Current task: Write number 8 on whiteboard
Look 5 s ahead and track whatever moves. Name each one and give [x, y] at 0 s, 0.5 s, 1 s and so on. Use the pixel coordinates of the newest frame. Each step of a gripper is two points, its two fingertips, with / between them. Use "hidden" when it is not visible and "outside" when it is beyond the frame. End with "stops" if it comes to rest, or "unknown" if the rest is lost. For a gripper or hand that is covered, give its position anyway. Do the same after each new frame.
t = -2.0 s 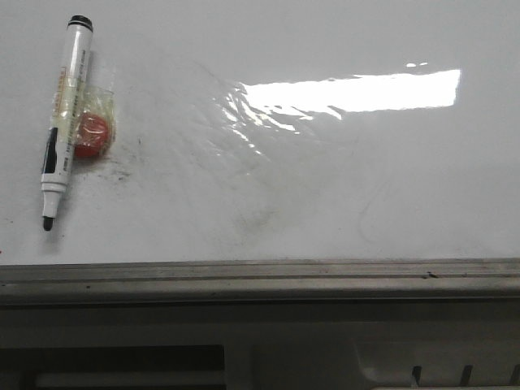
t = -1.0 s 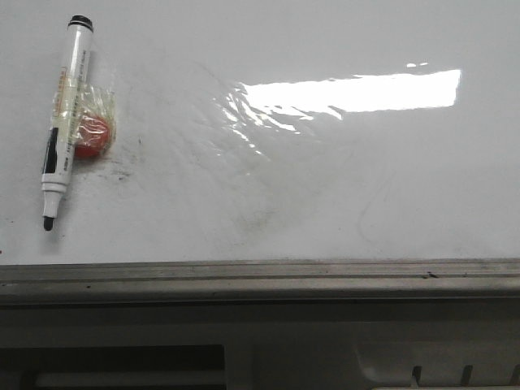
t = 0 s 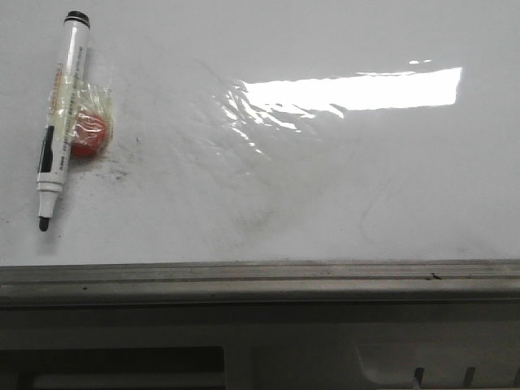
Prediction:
white marker with taped red magnet: [66, 118] [66, 118] [66, 118] [66, 118] [71, 117] [114, 96] [175, 69] [182, 75] [184, 88] [233, 15] [240, 8]
left gripper: outside outside outside [40, 132]/[8, 115] [76, 167]/[32, 152] [102, 161]/[77, 141] [149, 146]/[124, 113] [157, 154]/[132, 115] [165, 173]/[141, 115] outside outside
right gripper: outside outside outside outside outside outside [405, 39]/[441, 43] [213, 32]/[275, 32] [178, 57]/[221, 50] outside outside

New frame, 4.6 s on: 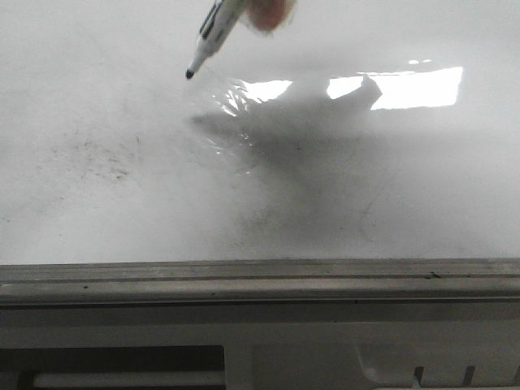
white marker with taped red magnet: [243, 0] [239, 10] [247, 76] [242, 13] [217, 42] [193, 82] [185, 78] [73, 88] [76, 94] stops
left gripper: outside outside outside outside [91, 115]/[59, 76] [170, 172]/[135, 135] [183, 175]/[149, 147] [92, 161]/[23, 83] outside outside outside
right gripper: outside outside [239, 49]/[275, 39] outside [205, 15]/[248, 2] [175, 47]/[228, 34] [135, 66]/[247, 54] [161, 93]/[276, 74] outside outside outside

